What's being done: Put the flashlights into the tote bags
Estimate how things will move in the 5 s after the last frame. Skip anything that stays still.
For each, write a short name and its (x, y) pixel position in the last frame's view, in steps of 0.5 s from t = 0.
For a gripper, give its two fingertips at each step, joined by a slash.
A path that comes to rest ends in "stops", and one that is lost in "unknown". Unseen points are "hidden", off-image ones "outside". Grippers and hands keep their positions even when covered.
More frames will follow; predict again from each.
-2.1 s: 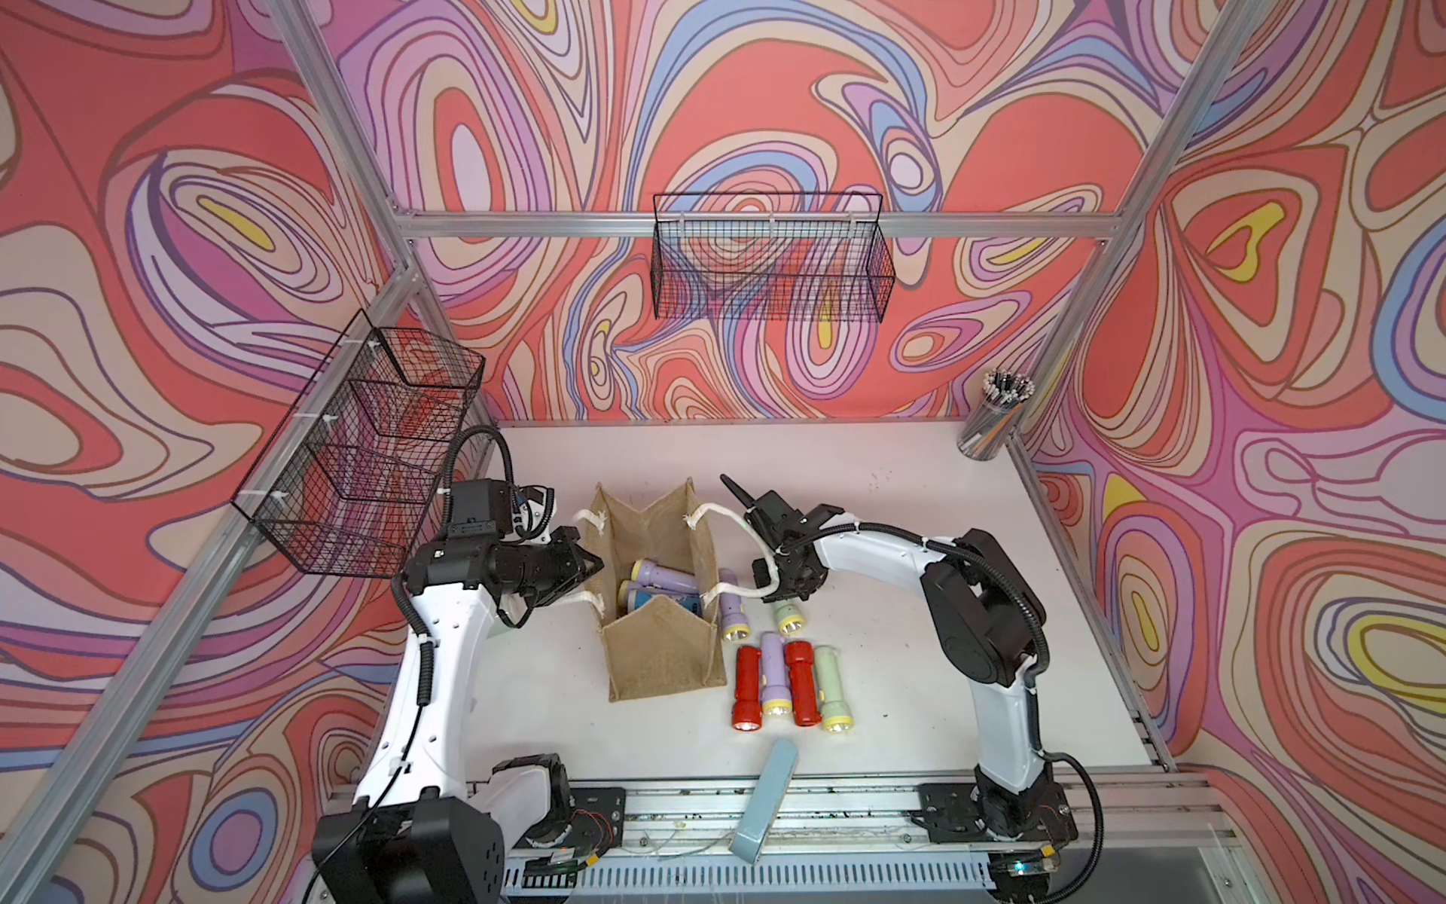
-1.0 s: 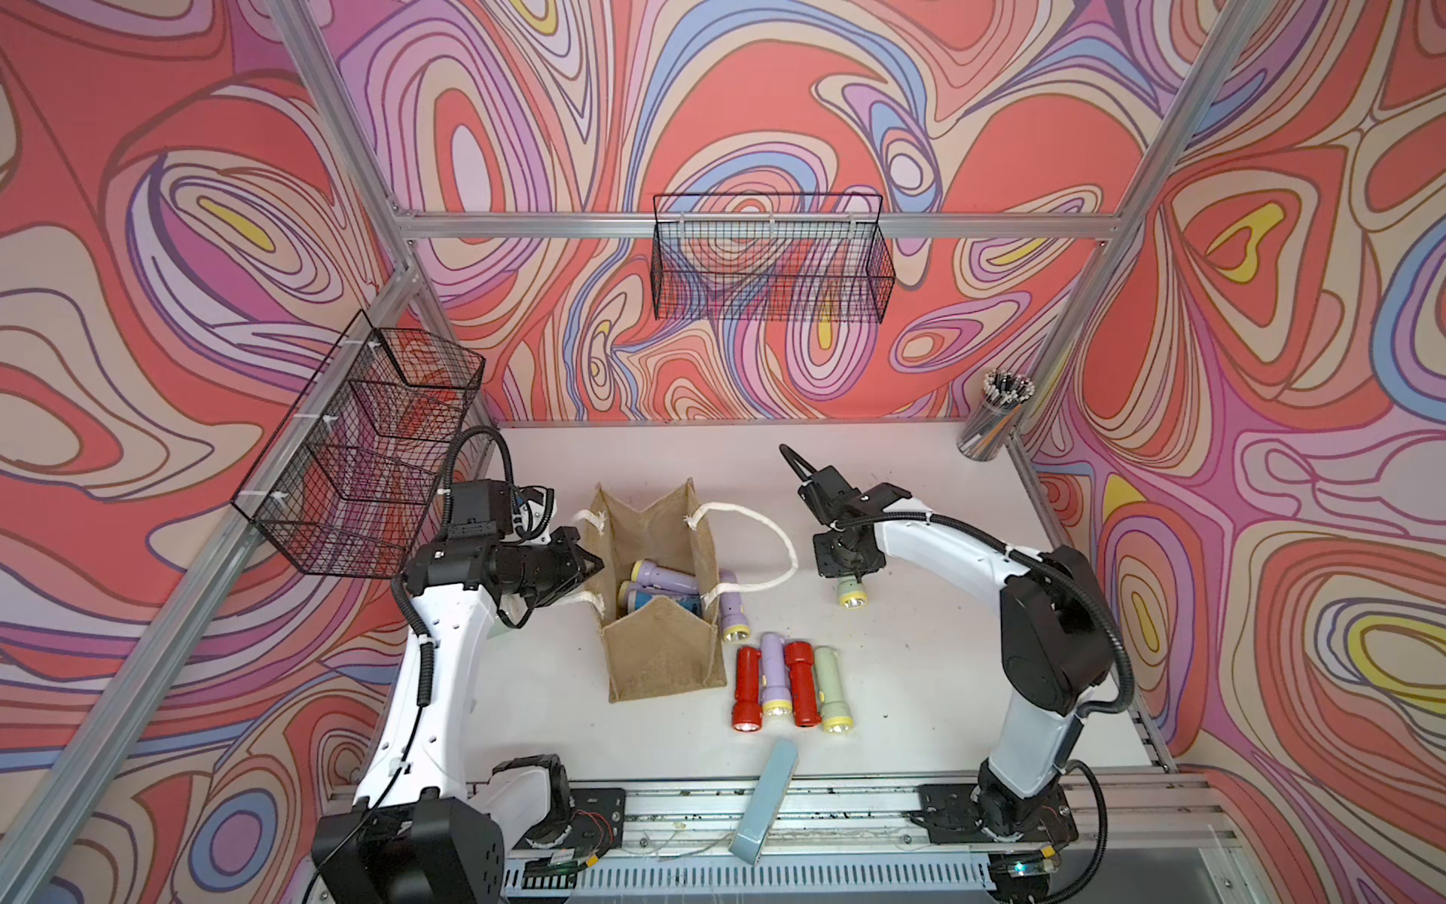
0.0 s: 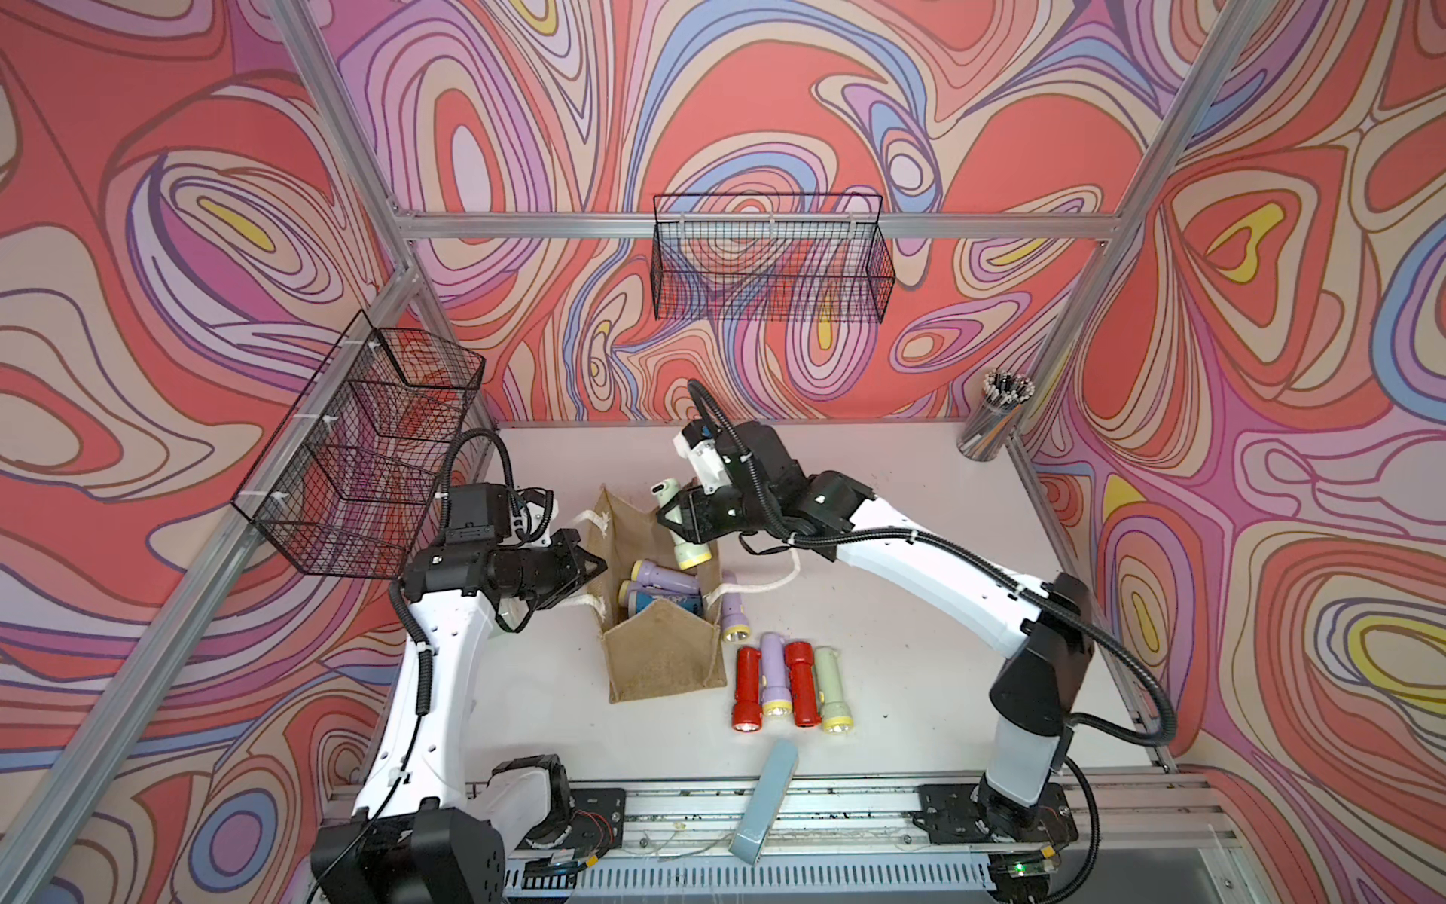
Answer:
pale green flashlight: (680, 522) hidden hidden hidden hidden (669, 606) stops
robot's right gripper: (659, 516)/(675, 511) (625, 587)/(640, 577) (664, 610)/(681, 601) (671, 610)/(688, 603) (646, 602)/(671, 592) (645, 551)/(672, 538) (757, 506)/(791, 496) (844, 567)/(877, 567) (831, 647)/(861, 649) (810, 668)/(838, 670) (816, 681)/(841, 682)

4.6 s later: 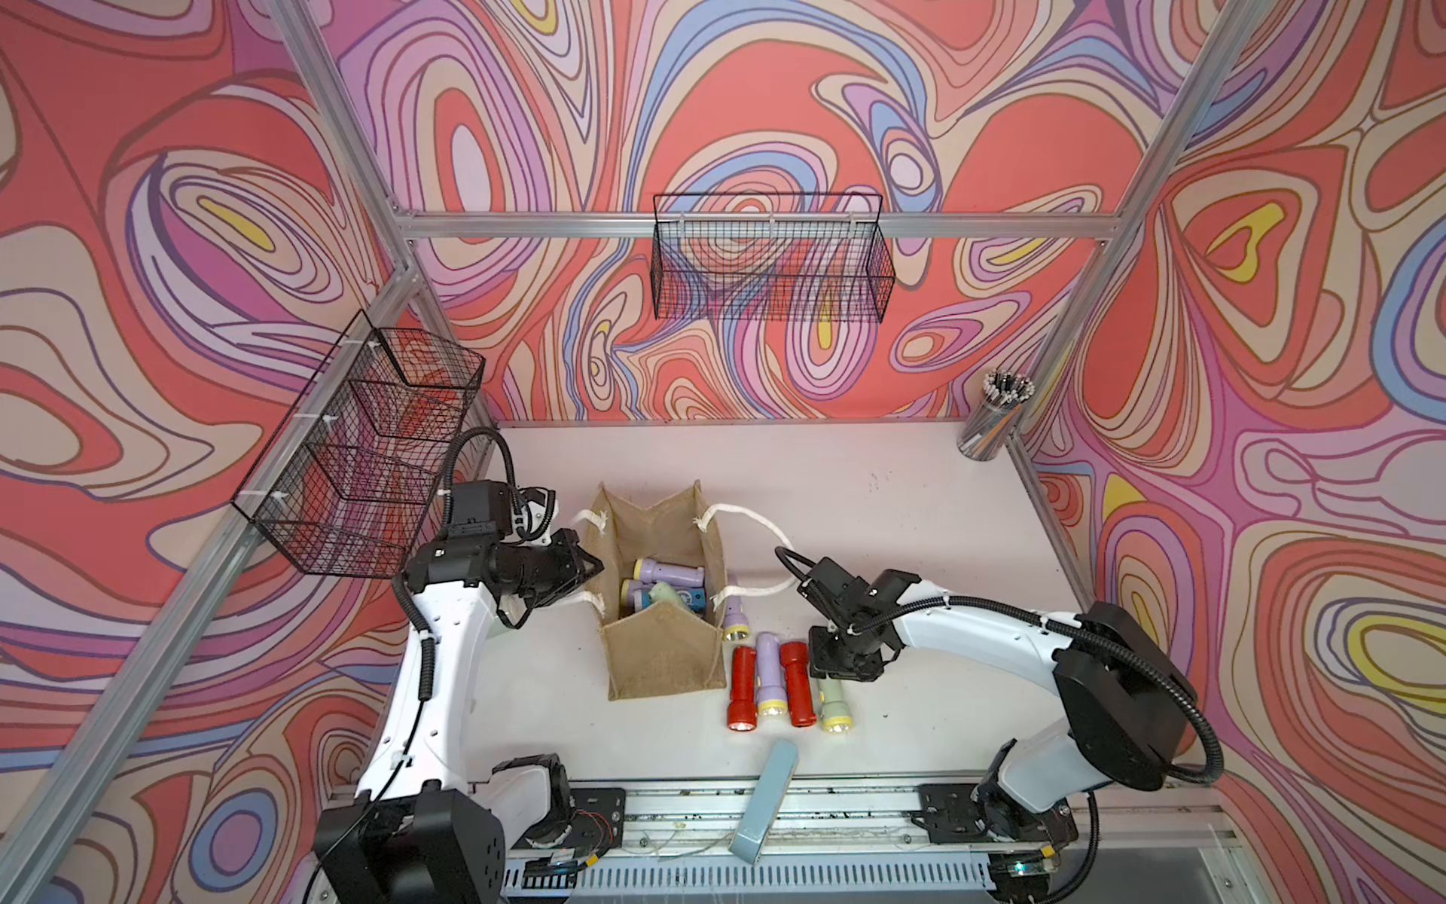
pale green flashlight: (831, 689) (833, 689) (846, 667) (831, 615) (747, 572) (662, 529) hidden hidden hidden (698, 594) (697, 596)
robot's right gripper: (812, 673)/(840, 675) (818, 681)/(840, 682) (837, 677)/(857, 677) (853, 572)/(874, 569) (783, 466)/(804, 466) (643, 518)/(661, 513) (634, 579)/(650, 571) (650, 589)/(667, 581) (652, 592)/(673, 585) (638, 552)/(663, 543) (721, 512)/(752, 503)

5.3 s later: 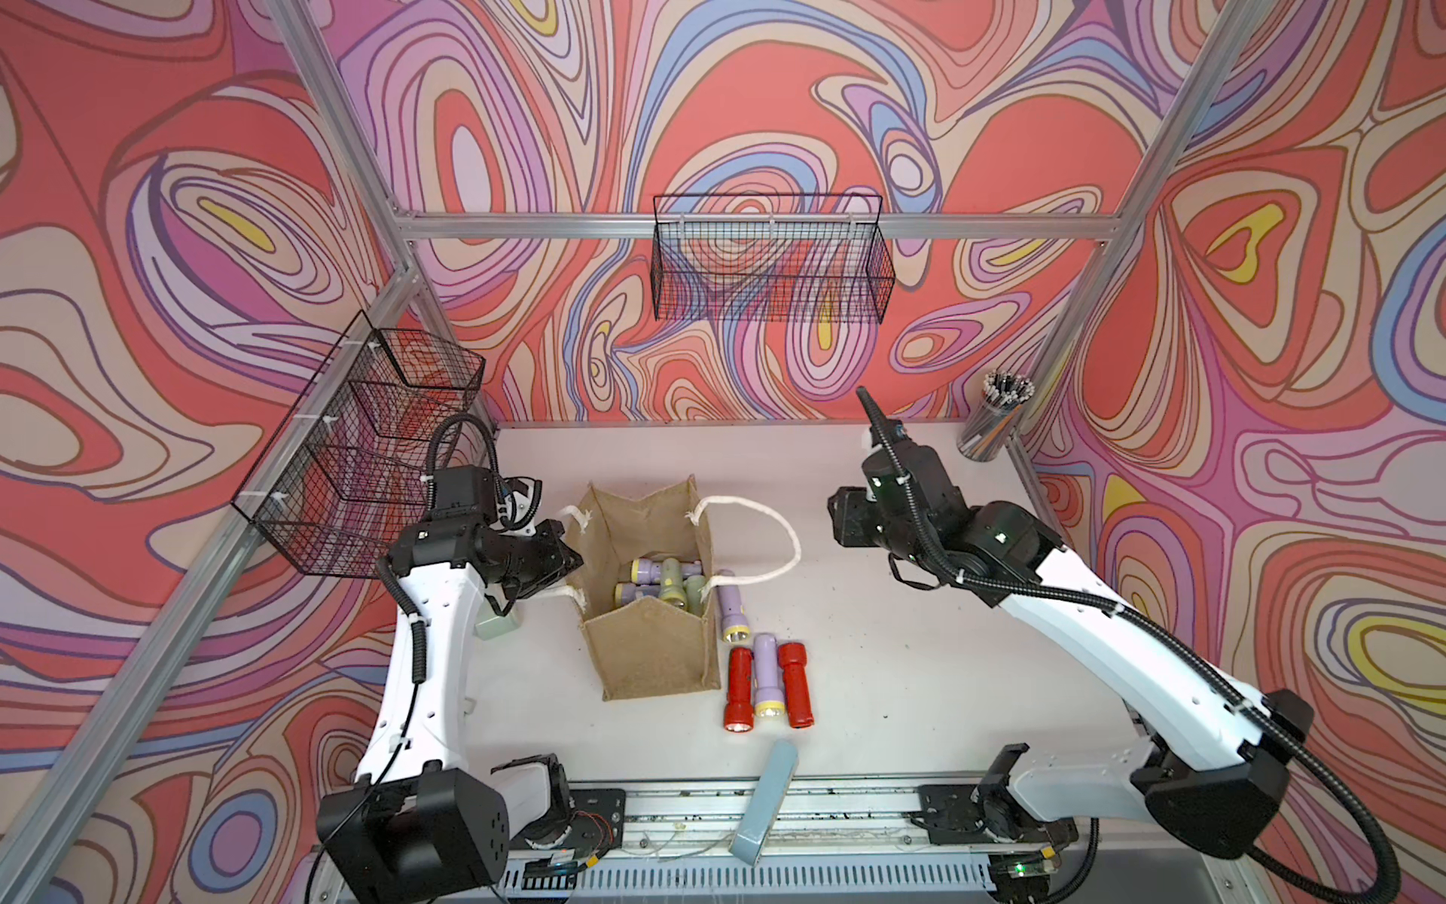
purple flashlight: (732, 608) (732, 608) (732, 608) (732, 607) (736, 605) (747, 598) (792, 558) (763, 509) (696, 485) (632, 550) (639, 579)
robot's right gripper: (828, 503)/(858, 503) (818, 572)/(843, 578) (746, 573)/(768, 580) (714, 591)/(738, 593) (716, 602)/(741, 599) (733, 599)/(749, 596) (792, 561)/(810, 560) (793, 493)/(812, 495) (668, 470)/(687, 467) (610, 556)/(625, 548) (649, 577)/(665, 568)

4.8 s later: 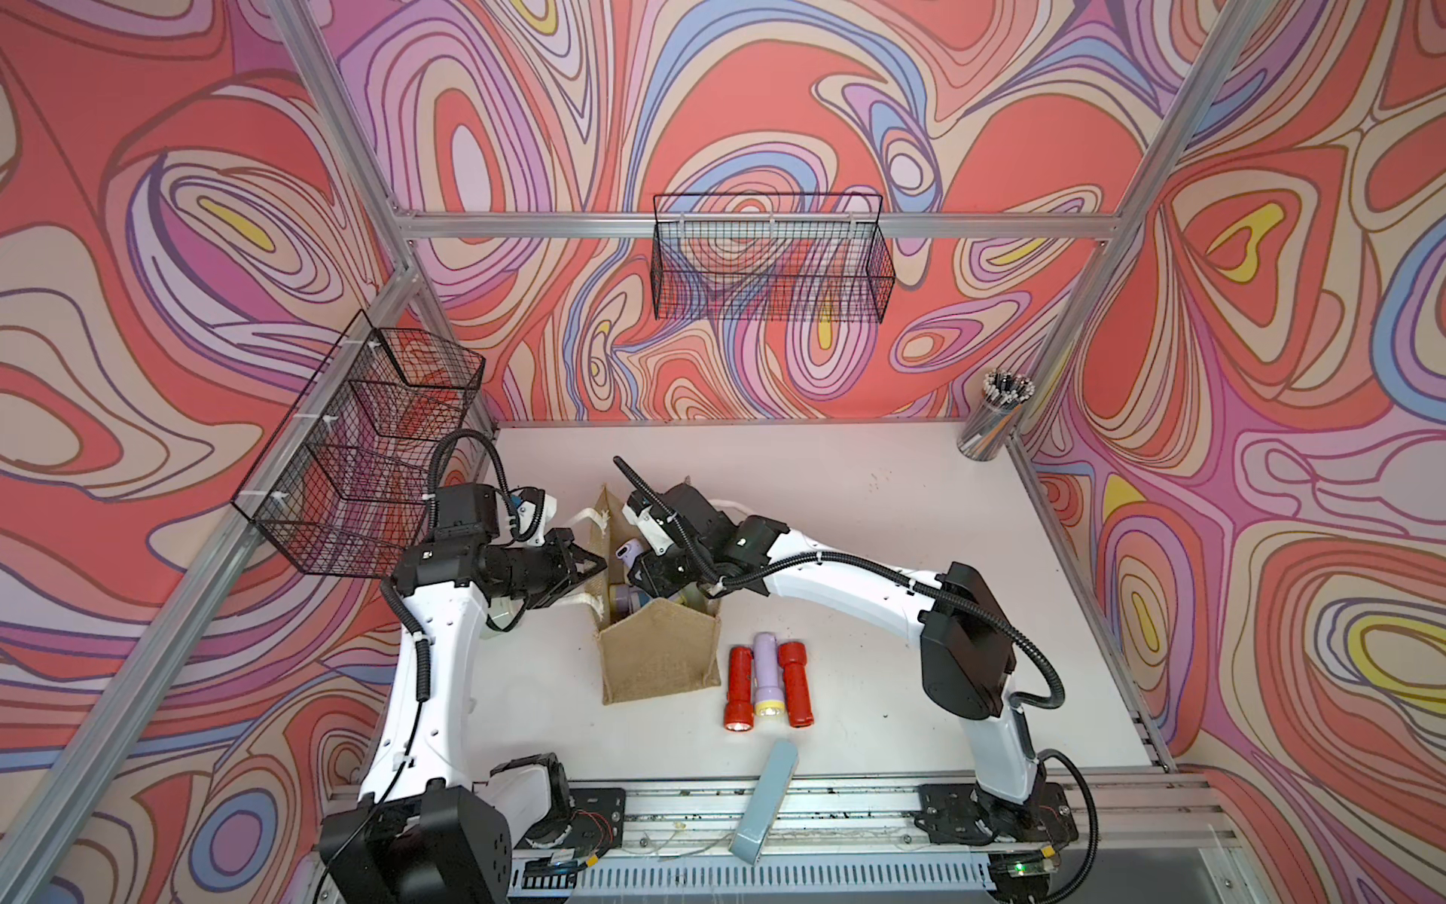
purple flashlight: (639, 579) hidden hidden (687, 585) stops
red flashlight: (795, 683) (795, 683) (795, 683) (795, 683) (795, 683) (795, 683) (795, 683) (795, 683) hidden hidden (794, 458)
robot's right gripper: (632, 577)/(647, 568) (675, 577)/(692, 569) (674, 581)/(692, 574) (649, 572)/(680, 561) (714, 509)/(748, 499) (824, 576)/(854, 576) (799, 664)/(825, 666) (787, 690)/(812, 691) (797, 703)/(817, 703) (850, 661)/(872, 661) (779, 469)/(802, 468)

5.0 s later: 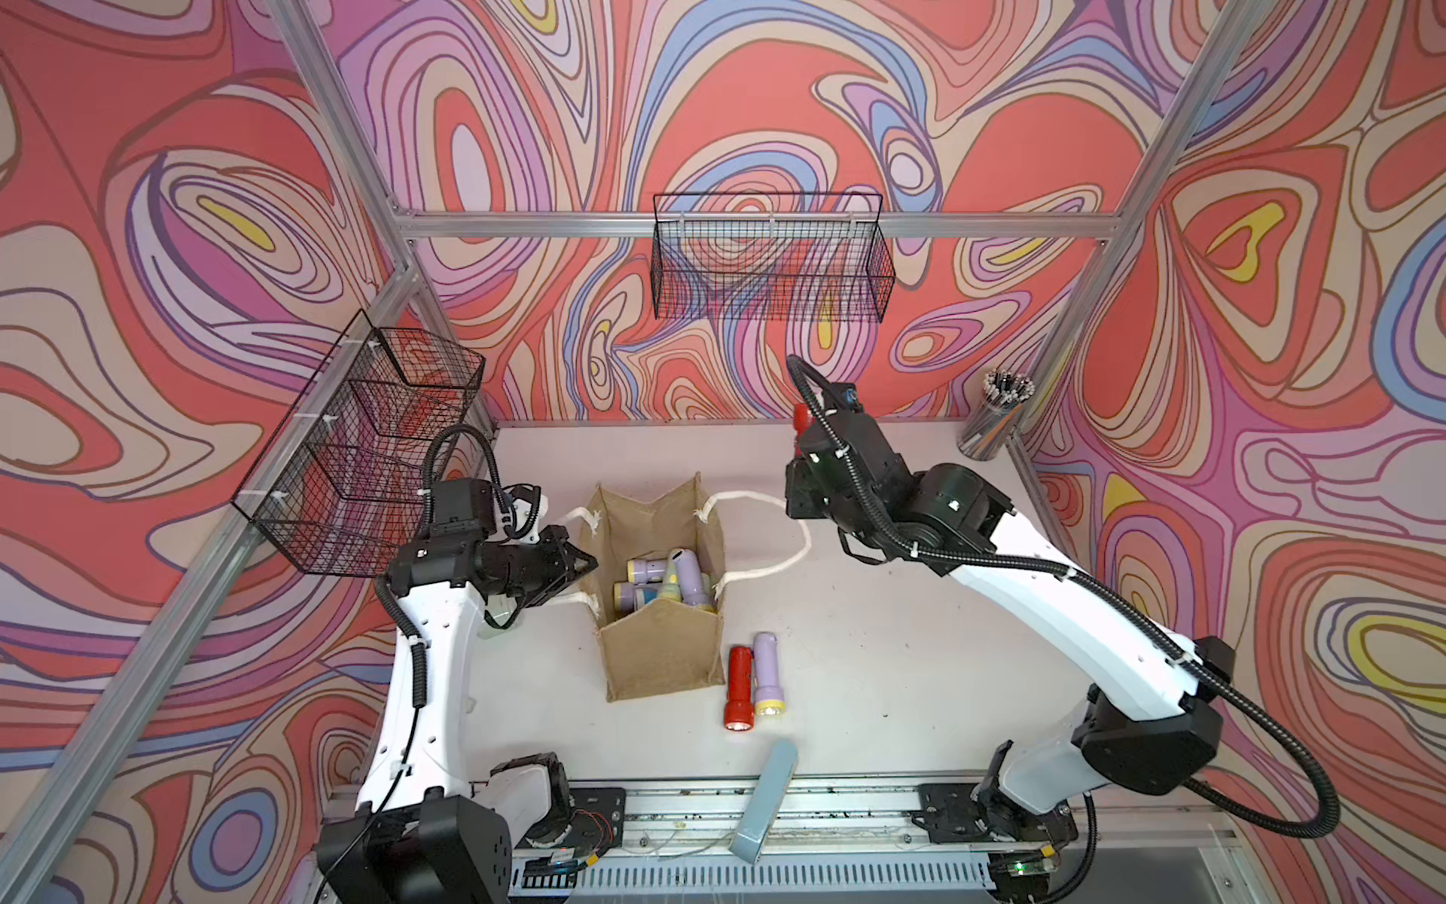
red flashlight: (804, 452) (646, 546) (622, 579) (629, 589) (623, 604) stops
purple flashlight: (768, 673) (768, 673) (768, 673) (768, 673) (768, 673) (768, 673) (768, 673) (770, 673) (780, 676) (847, 651) (838, 488)
robot's right gripper: (789, 471)/(812, 472) (619, 562)/(637, 556) (613, 601)/(631, 597) (635, 605)/(657, 601) (653, 535)/(686, 529) (804, 582)/(836, 583) (772, 658)/(804, 661) (761, 663)/(785, 666) (767, 672)/(785, 674) (839, 646)/(859, 649) (826, 475)/(848, 479)

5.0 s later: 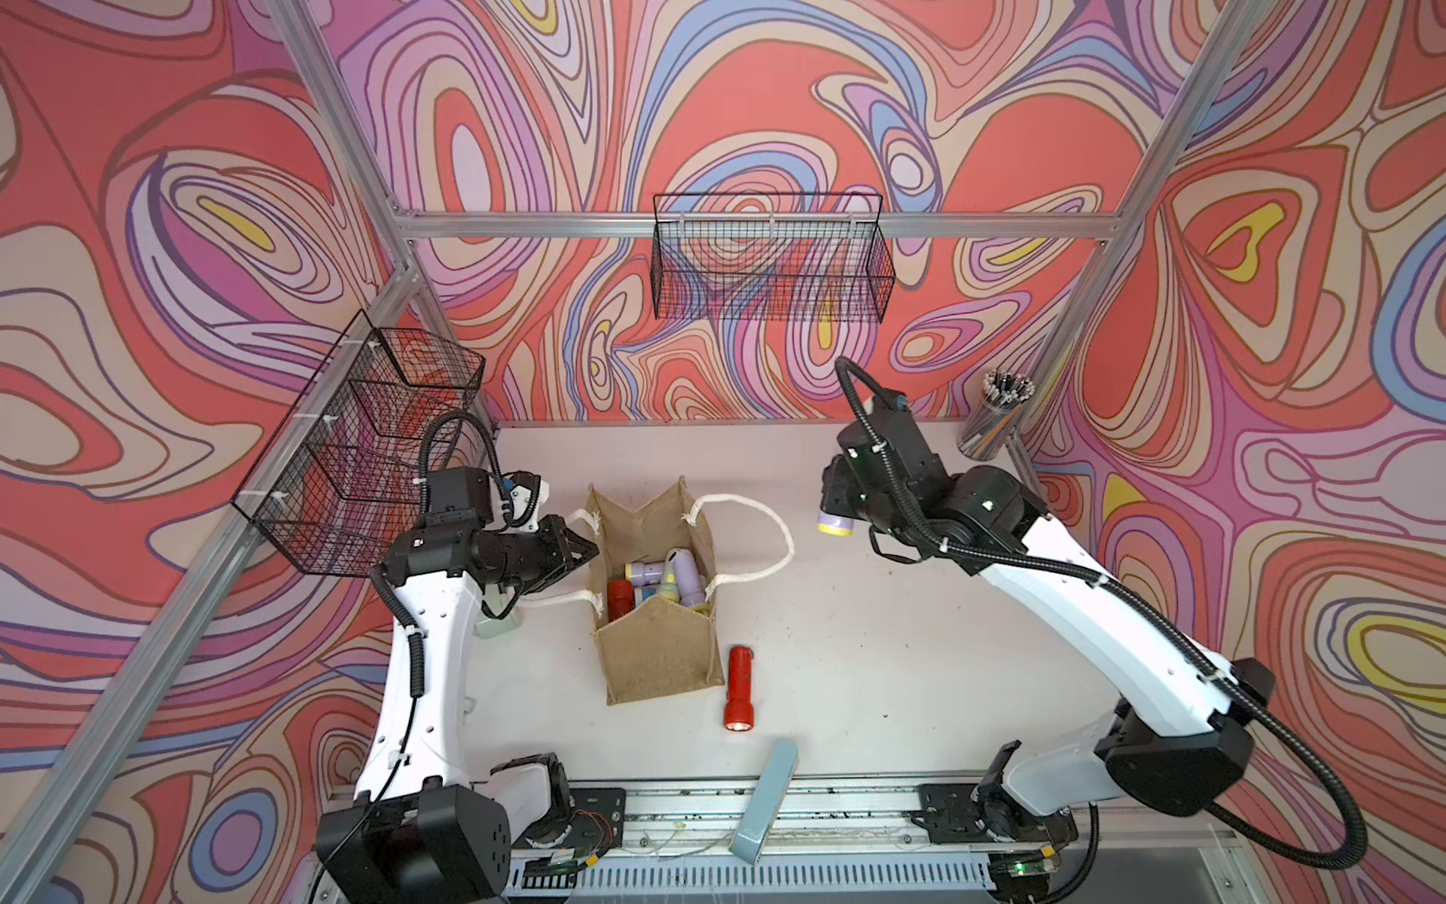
purple flashlight: (838, 488) (657, 538) (652, 559) (647, 580) (646, 590) stops
red flashlight: (739, 689) (739, 689) (739, 689) (739, 689) (739, 689) (739, 689) (741, 689) (747, 689) (755, 688) (793, 664) (817, 536)
robot's right gripper: (826, 475)/(848, 479) (640, 530)/(658, 526) (628, 574)/(646, 571) (634, 583)/(660, 577) (643, 528)/(677, 521) (778, 579)/(811, 581) (768, 659)/(804, 665) (726, 671)/(761, 674) (739, 683)/(761, 683) (781, 654)/(799, 656) (820, 517)/(841, 522)

